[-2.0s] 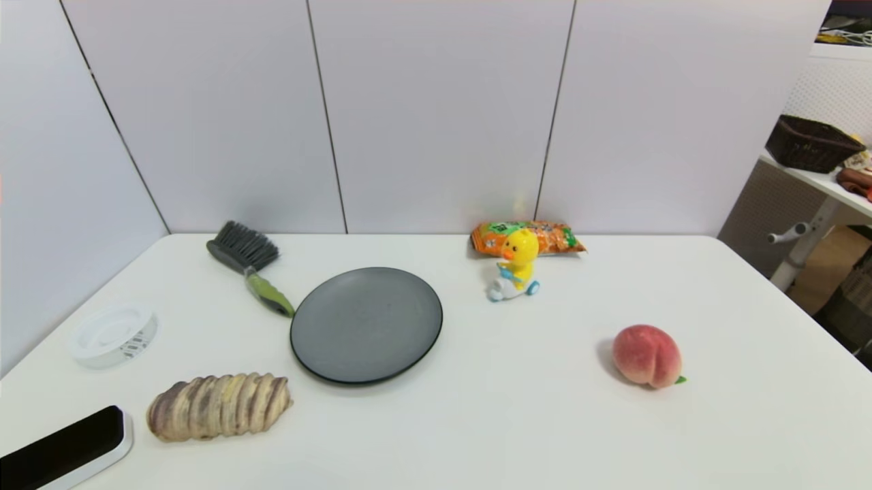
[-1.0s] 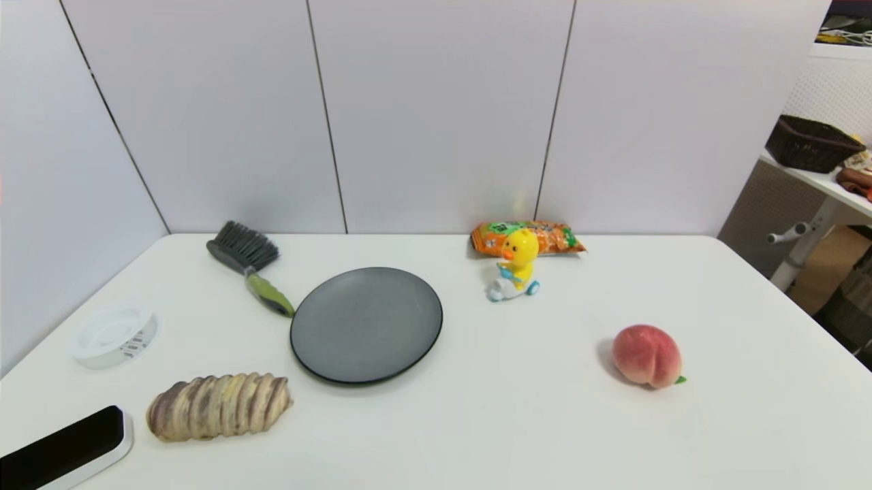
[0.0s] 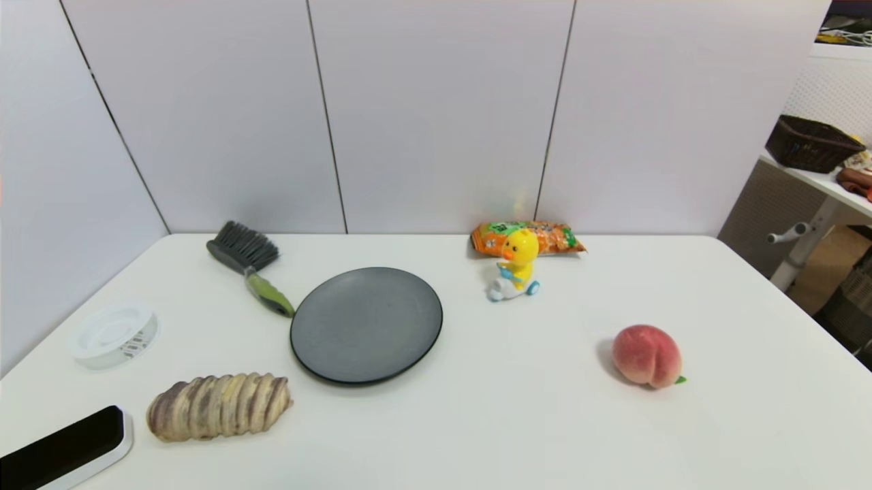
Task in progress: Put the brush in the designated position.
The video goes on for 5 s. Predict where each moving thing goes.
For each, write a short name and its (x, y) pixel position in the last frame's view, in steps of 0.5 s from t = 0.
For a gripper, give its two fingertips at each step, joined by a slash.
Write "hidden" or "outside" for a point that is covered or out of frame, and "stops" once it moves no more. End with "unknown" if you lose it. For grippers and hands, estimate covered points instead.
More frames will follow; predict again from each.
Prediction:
robot's left gripper: outside outside outside outside outside/(29, 300) outside/(47, 194) (12, 178)/(111, 176) (88, 197)/(167, 195) (172, 248)/(234, 230) (193, 259)/(251, 239) (225, 270)/(278, 254)

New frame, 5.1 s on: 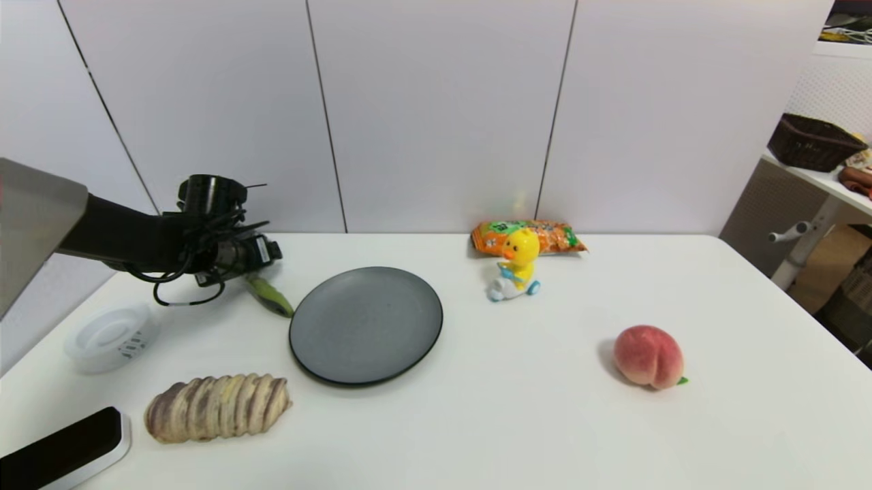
brush with green handle and dark bristles: (251, 265) (251, 266) (250, 256) (252, 221) (260, 171) (287, 227) (342, 382) (357, 409) (371, 430) (370, 415) (369, 411)
robot's left gripper: (228, 272)/(281, 257) (244, 278)/(271, 271) (251, 275)/(260, 273) (241, 226)/(250, 225) (256, 177)/(265, 180) (298, 221)/(303, 230) (347, 374)/(347, 392) (357, 433)/(357, 451) (379, 429)/(379, 444) (371, 418)/(371, 432) (370, 396)/(368, 442)

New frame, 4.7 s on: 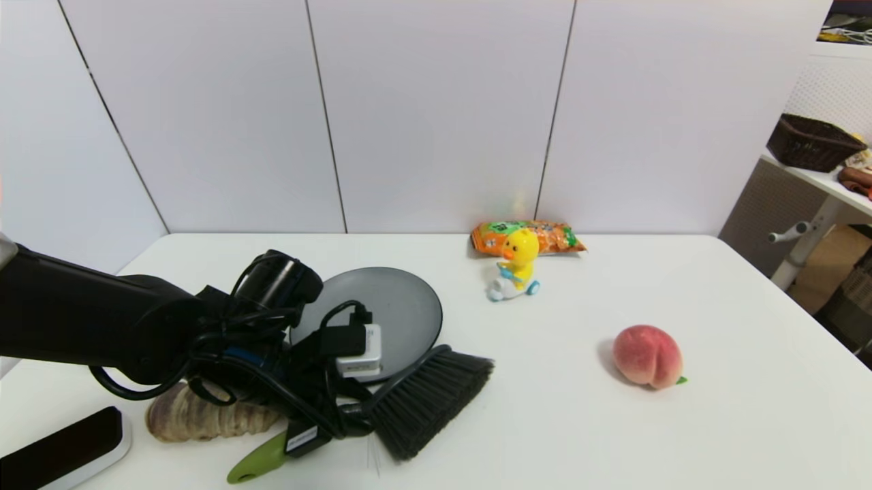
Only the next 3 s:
robot's left gripper: (371, 407)/(370, 432) (361, 389)/(358, 453) (253, 338)/(268, 430) (45, 426)/outside outside outside outside

